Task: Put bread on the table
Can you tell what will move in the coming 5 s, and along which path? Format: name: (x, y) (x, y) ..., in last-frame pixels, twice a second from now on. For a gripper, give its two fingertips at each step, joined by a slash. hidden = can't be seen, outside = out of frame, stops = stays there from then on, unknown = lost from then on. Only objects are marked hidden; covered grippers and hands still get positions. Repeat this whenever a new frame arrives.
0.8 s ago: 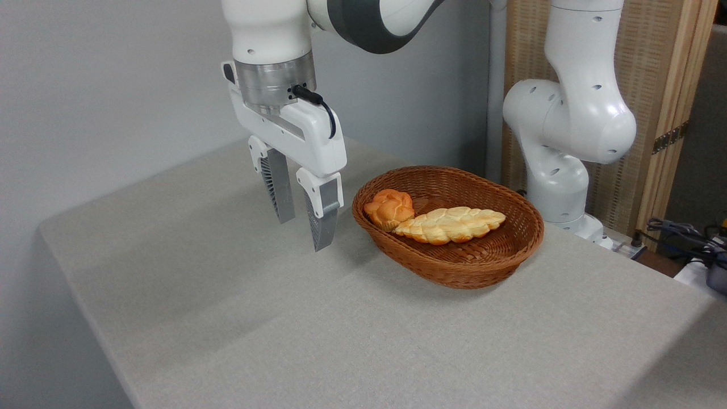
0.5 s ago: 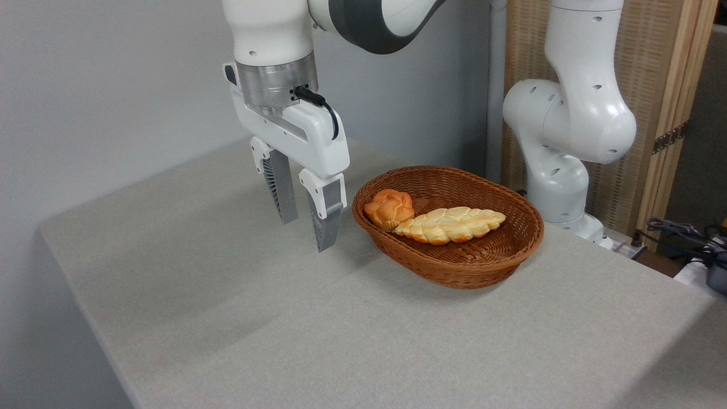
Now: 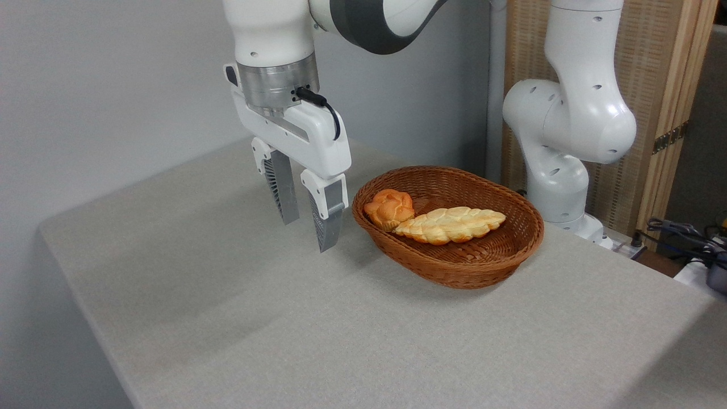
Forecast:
gripper: (327, 250)/(292, 222) (327, 250)/(292, 222) (327, 250)/(292, 222) (327, 249)/(292, 220) (338, 242)/(303, 215) (352, 231)/(319, 206) (373, 210)/(351, 183) (386, 204)/(377, 175) (389, 212)/(384, 185) (392, 220)/(391, 195) (393, 224)/(394, 199)

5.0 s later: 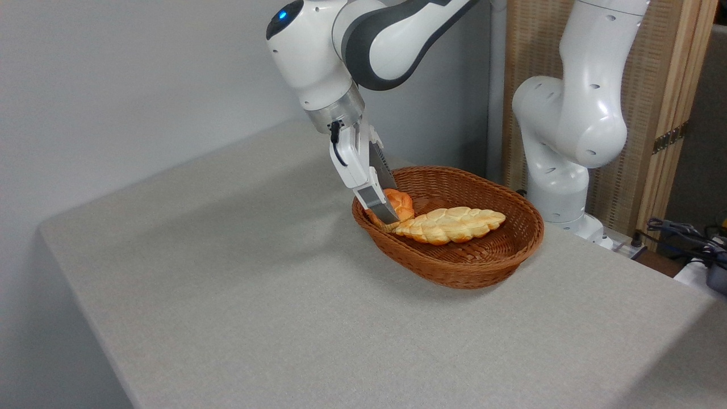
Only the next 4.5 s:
round orange bread roll: (389, 211) (390, 211) (391, 209) (369, 210) (348, 212) (329, 224) (314, 254) (304, 272) stops
gripper: (393, 224)/(394, 199) (392, 217)/(393, 201) (393, 214)/(394, 198) (372, 214)/(373, 198) (351, 215)/(352, 198) (333, 228)/(334, 209) (319, 260)/(320, 236) (308, 272)/(302, 245) (303, 254)/(279, 227) (300, 244)/(266, 216)

